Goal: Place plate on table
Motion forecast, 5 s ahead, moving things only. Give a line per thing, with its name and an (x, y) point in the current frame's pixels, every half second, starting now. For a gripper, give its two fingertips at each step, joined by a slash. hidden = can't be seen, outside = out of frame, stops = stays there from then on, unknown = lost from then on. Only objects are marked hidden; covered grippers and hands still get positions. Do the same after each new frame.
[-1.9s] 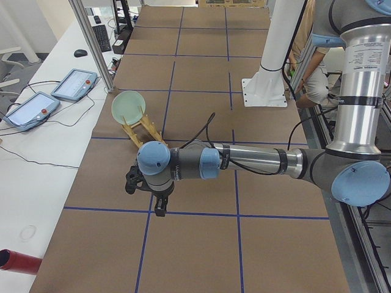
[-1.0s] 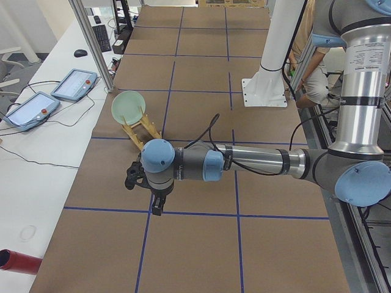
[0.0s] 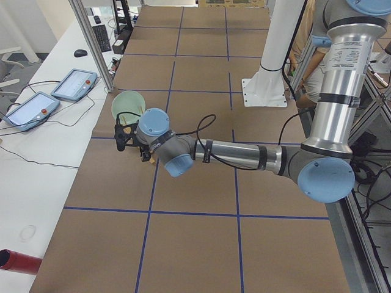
pale green plate: (128, 107) (128, 107) (128, 107) (128, 107) (128, 107) (128, 107) (127, 108) (124, 109) (121, 94) (143, 93) (175, 98)
black robot gripper: (145, 161)/(147, 157) (140, 140)/(142, 137) (135, 119)/(137, 116) (133, 108)/(134, 105) (131, 107)/(133, 104) (130, 106)/(132, 103) (130, 105)/(131, 102) (129, 103)/(130, 101) (128, 88)/(129, 86) (146, 86)/(147, 84) (170, 90)/(171, 87)

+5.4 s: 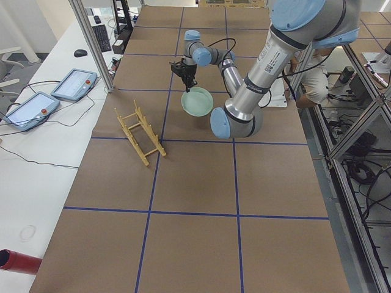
pale green plate: (197, 101) (205, 111) stops
black robot gripper: (188, 92)/(189, 89) (195, 101)/(197, 99) (174, 117)/(175, 115) (150, 135)/(150, 131) (149, 168)/(150, 164) (181, 222)/(181, 217) (194, 243)/(194, 239) (189, 234)/(189, 229) (184, 224)/(184, 219) (180, 219)/(180, 215) (175, 220)/(175, 215)

